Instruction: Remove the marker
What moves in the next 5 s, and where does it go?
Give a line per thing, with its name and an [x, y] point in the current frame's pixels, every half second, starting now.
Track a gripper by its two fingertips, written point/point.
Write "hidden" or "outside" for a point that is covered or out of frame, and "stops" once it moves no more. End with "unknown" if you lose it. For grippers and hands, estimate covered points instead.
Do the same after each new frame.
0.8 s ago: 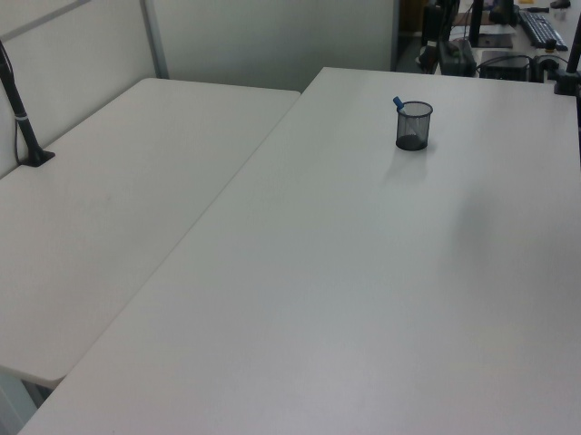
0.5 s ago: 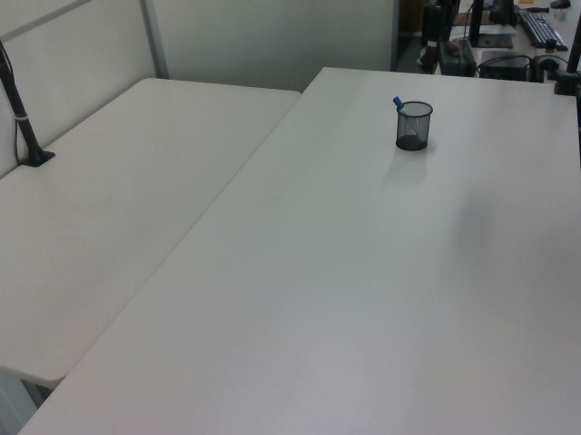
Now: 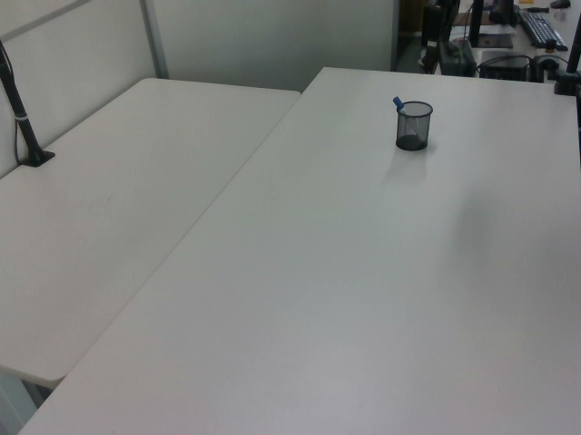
white marker with blue cap: [409, 121] [409, 121] [409, 121] [409, 121] [409, 121] [409, 119] [412, 97] [417, 99] [407, 139] [394, 175] [390, 185]
gripper: [444, 39]/[432, 56] [455, 26]/[455, 44] [447, 35]/[445, 54] [418, 69]/[410, 87] [403, 89]/[395, 102] [394, 101]/[391, 104] [394, 75]/[392, 78] [406, 58]/[404, 60] [385, 130]/[383, 133] [367, 163]/[364, 167] [367, 166]/[358, 177]

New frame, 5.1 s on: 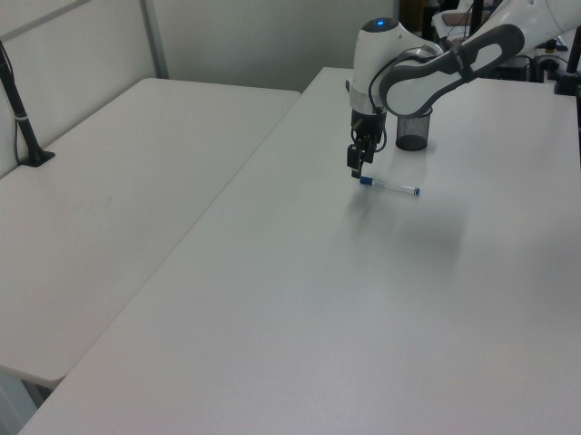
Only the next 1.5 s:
gripper: [367, 162]/[356, 176] [392, 97]/[374, 116] [445, 45]/[425, 61] [444, 46]/[427, 59]

